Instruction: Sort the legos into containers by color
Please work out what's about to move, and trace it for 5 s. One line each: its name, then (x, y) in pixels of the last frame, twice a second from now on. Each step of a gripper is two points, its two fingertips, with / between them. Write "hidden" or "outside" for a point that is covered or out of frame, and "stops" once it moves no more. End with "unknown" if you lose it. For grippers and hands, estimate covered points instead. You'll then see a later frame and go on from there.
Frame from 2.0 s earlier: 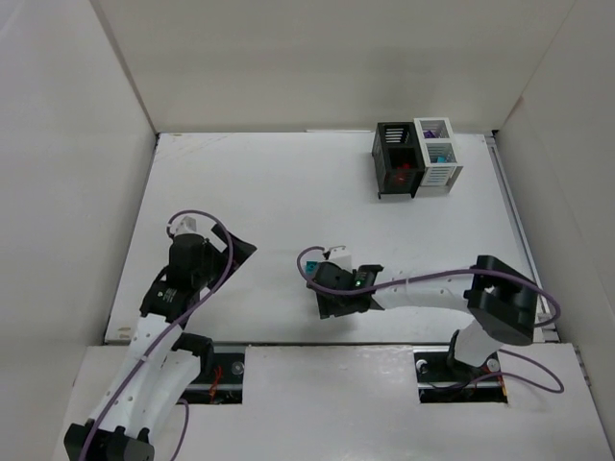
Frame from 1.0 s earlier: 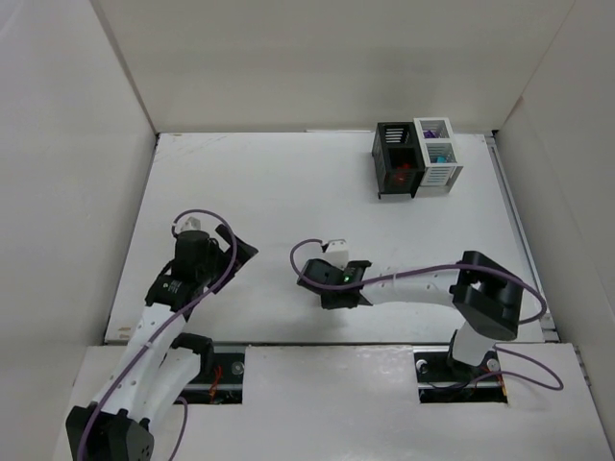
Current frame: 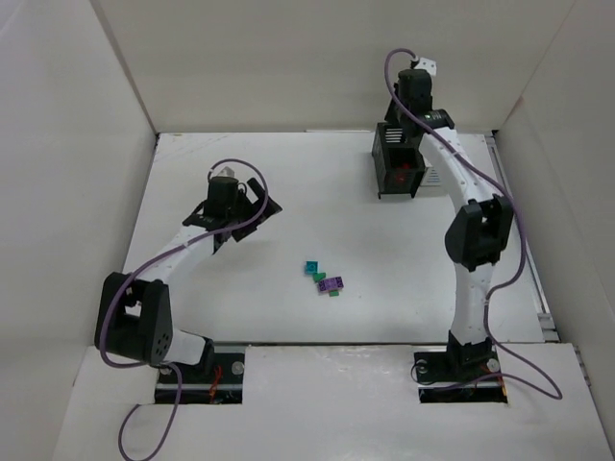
robot's left gripper: (256, 226)/(280, 208) (264, 223)/(289, 206) (258, 232)/(284, 215) (248, 256)/(274, 240) (244, 259)/(270, 244) (242, 262)/(268, 246) (241, 264)/(268, 248) (243, 263)/(269, 246) (252, 248)/(279, 232) (256, 220)/(283, 205) (259, 212)/(286, 196)
robot's right gripper: (391, 112)/(395, 113) (394, 117)/(410, 121) (357, 149)/(376, 149) (332, 291)/(350, 285) (329, 301)/(345, 298) (327, 295)/(339, 294) (330, 293)/(338, 293) (329, 284)/(336, 283) (341, 174)/(348, 175) (389, 119)/(395, 121) (387, 124)/(402, 127)

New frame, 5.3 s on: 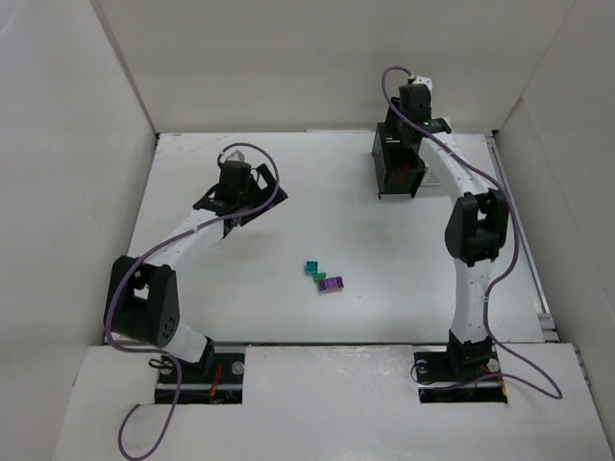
robot's left gripper: (258, 211)/(285, 195) (241, 230)/(269, 213) (233, 251)/(260, 232) (229, 255)/(255, 236) (229, 256)/(255, 236) (230, 257)/(256, 237) (238, 252)/(264, 233) (251, 230)/(278, 212) (260, 214)/(287, 199) (255, 220)/(283, 206) (238, 250)/(265, 234)
robot's right gripper: (389, 129)/(405, 132) (328, 210)/(345, 201) (307, 281)/(322, 266) (311, 278)/(327, 267) (313, 279)/(327, 271) (315, 278)/(325, 273) (319, 225)/(330, 221) (383, 132)/(395, 132) (390, 127)/(409, 128) (356, 167)/(376, 161) (293, 265)/(317, 256)

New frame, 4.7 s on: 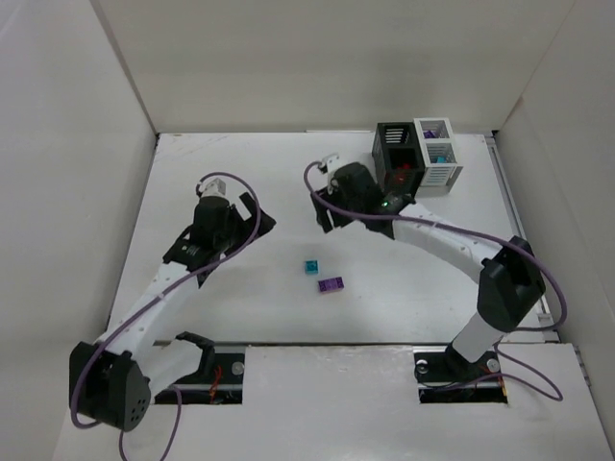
teal square lego: (311, 267) hidden hidden hidden hidden hidden hidden hidden (439, 158) hidden (439, 158)
robot's left gripper: (246, 236)/(273, 220) (235, 257)/(262, 241) (235, 262)/(261, 247) (233, 263)/(259, 247) (234, 263)/(260, 247) (245, 254)/(271, 237) (267, 228)/(294, 214) (285, 217)/(313, 204) (290, 218)/(318, 206) (264, 239)/(293, 226) (251, 261)/(278, 248)
robot's right gripper: (317, 220)/(336, 209) (289, 275)/(317, 268) (295, 273)/(324, 269) (295, 270)/(319, 267) (305, 265)/(316, 264) (336, 213)/(347, 214) (425, 142)/(435, 147) (438, 143)/(447, 147) (435, 142)/(457, 150) (347, 208)/(378, 201) (322, 284)/(343, 260)

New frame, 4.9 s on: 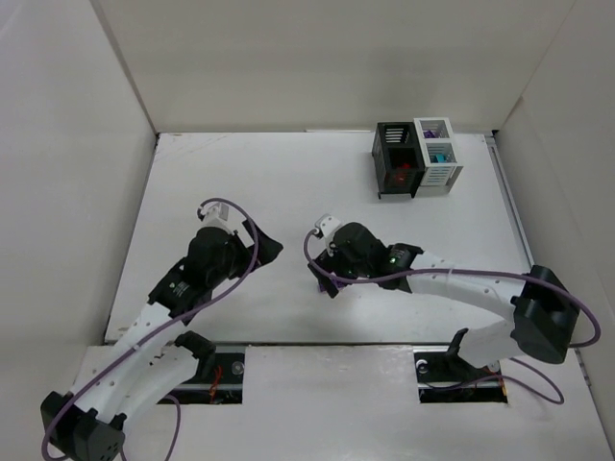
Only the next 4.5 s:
purple rectangular lego: (331, 284) hidden hidden hidden (377, 192) (406, 153) (428, 130) (430, 132) stops
robot's left gripper: (252, 257)/(280, 244) (250, 266)/(276, 253) (251, 268)/(278, 254) (249, 268)/(277, 254) (250, 263)/(279, 248) (252, 225)/(282, 210) (255, 207)/(284, 191) (257, 204)/(286, 189) (254, 203)/(283, 188) (249, 218)/(277, 203)
robot's right gripper: (321, 282)/(343, 260) (327, 291)/(342, 263) (323, 292)/(334, 265) (323, 285)/(327, 275) (331, 251)/(337, 242) (405, 119)/(416, 117) (424, 114)/(434, 114) (420, 113)/(442, 115) (430, 117)/(461, 123) (412, 171)/(444, 178)

